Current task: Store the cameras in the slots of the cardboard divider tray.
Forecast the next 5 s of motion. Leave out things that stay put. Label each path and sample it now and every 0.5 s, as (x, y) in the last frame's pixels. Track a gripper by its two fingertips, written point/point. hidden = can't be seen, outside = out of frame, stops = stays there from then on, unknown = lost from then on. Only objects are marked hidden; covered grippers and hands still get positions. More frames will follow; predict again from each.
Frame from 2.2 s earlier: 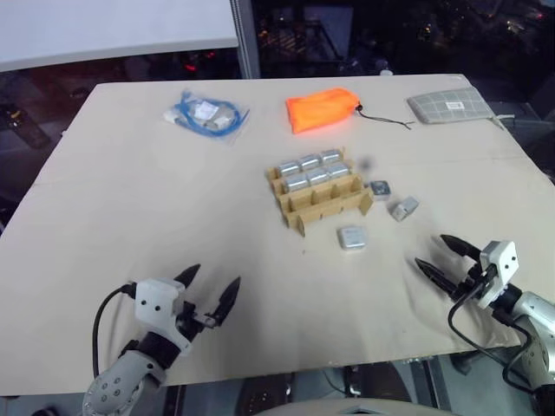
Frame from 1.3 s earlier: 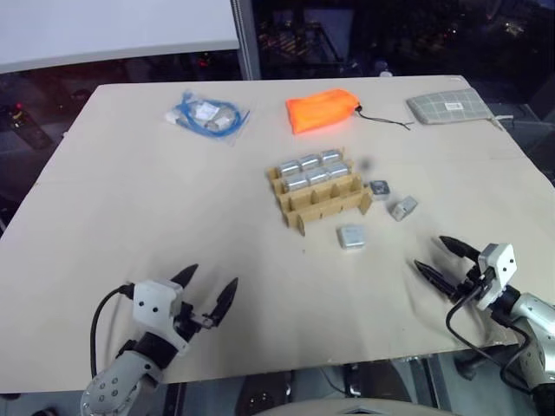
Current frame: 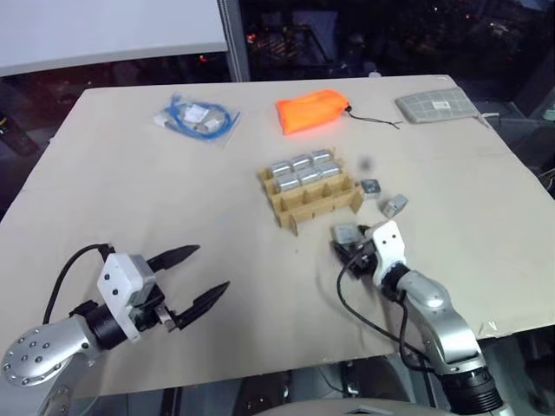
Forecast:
small silver camera: (347, 234) (332, 231) (312, 232) (293, 246) (286, 256) (289, 253) (289, 244) (287, 213) (295, 193) (301, 186) (297, 190)
left gripper: (200, 246)/(230, 282) (225, 244)/(252, 275) (252, 239)/(277, 265) (269, 237)/(289, 259) (277, 248)/(290, 261) (278, 248)/(289, 259) (278, 241)/(287, 251) (279, 208)/(287, 220) (289, 185)/(295, 198) (294, 178)/(301, 191) (291, 179)/(297, 194)
right gripper: (333, 243)/(358, 226) (323, 241)/(338, 222) (308, 245)/(314, 218) (297, 260)/(292, 229) (291, 272)/(283, 241) (290, 270)/(285, 236) (304, 266)/(305, 227) (381, 254)/(388, 212) (423, 247)/(433, 206) (418, 247)/(427, 206) (414, 248)/(425, 206)

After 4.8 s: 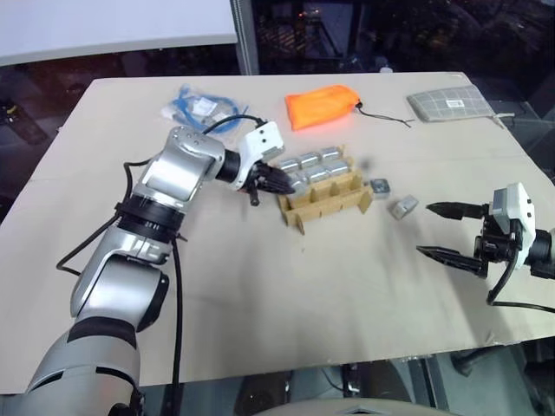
small silver camera: (297, 186) (298, 196) (295, 188) (287, 189) (290, 189) (283, 190) stops
small silver camera: (404, 207) (405, 207) (405, 206) (396, 205) (400, 205) (392, 203) (392, 202) (388, 198) (334, 178) (304, 170) (303, 181)
small silver camera with dark face: (380, 189) (381, 188) (380, 188) (371, 186) (374, 186) (368, 185) stops
cardboard divider tray: (319, 188) (320, 186) (318, 181) (310, 181) (312, 181) (305, 182) stops
left gripper: (289, 178)/(296, 192) (294, 182)/(299, 198) (307, 153)/(317, 185) (290, 191)/(300, 229) (236, 236)/(255, 271) (222, 230)/(245, 272) (236, 215)/(257, 268) (237, 218)/(258, 270) (216, 213)/(239, 262) (210, 212)/(235, 260) (204, 212)/(231, 259)
right gripper: (415, 248)/(426, 206) (413, 248)/(423, 206) (412, 246)/(422, 205) (388, 224)/(414, 200) (404, 218)/(425, 186) (401, 218)/(393, 180) (399, 221)/(387, 185) (387, 205)/(386, 192) (331, 186)/(337, 168) (294, 179)/(305, 159) (296, 189)/(305, 172)

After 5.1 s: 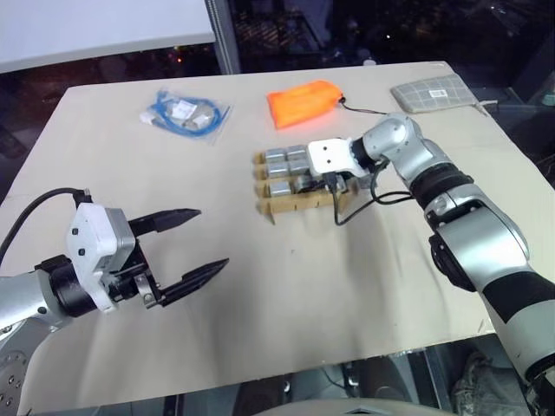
small silver camera with dark face: (366, 183) (365, 183) (365, 184) (363, 183) (360, 180) (358, 179) (360, 177) (357, 171) (334, 163) (301, 188) (300, 190)
left gripper: (202, 211)/(230, 258) (204, 210)/(232, 257) (209, 205)/(235, 253) (211, 202)/(235, 252) (212, 200)/(236, 250) (212, 201)/(237, 251) (213, 201)/(238, 250) (219, 191)/(244, 233) (247, 156)/(273, 174) (277, 171)/(297, 183) (283, 178)/(299, 187)
right gripper: (297, 192)/(306, 175) (293, 192)/(305, 173) (360, 169)/(375, 140) (355, 192)/(376, 169) (349, 198)/(371, 179) (348, 181)/(373, 162) (349, 182)/(370, 165) (347, 179)/(368, 163) (329, 180)/(345, 150) (301, 206)/(306, 167) (299, 207)/(307, 162)

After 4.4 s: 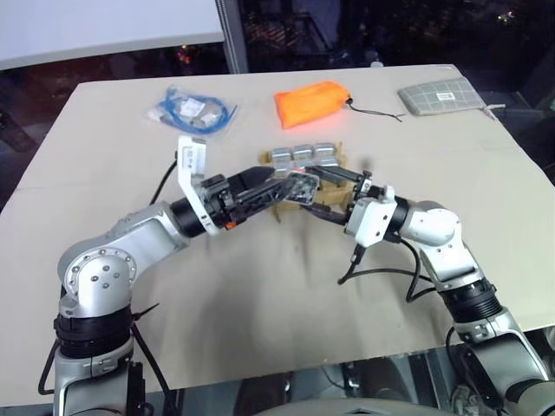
small silver camera with dark face: (301, 188) (300, 190) (300, 192) (321, 163) (343, 166) (348, 172) (344, 175) (341, 178) (342, 179) (343, 179) (336, 179)
cardboard divider tray: (308, 180) (309, 180) (310, 180) (315, 180) (319, 180) (318, 179) (318, 179) (317, 179) (318, 179) (319, 178) (312, 179)
left gripper: (276, 170)/(297, 182) (282, 176)/(299, 186) (288, 183)/(301, 190) (312, 157)/(323, 165) (338, 160)/(353, 169) (345, 162)/(359, 175) (342, 164)/(351, 180) (339, 165)/(344, 184) (338, 163)/(342, 186) (337, 161)/(342, 188) (284, 114)/(299, 144)
right gripper: (301, 206)/(305, 168) (300, 207)/(307, 163) (298, 208)/(308, 158) (359, 241)/(369, 198) (377, 253)/(386, 210) (384, 247)/(396, 205) (393, 236)/(410, 198) (406, 231)/(426, 197) (417, 231)/(438, 198) (427, 231)/(447, 197) (415, 238)/(434, 206)

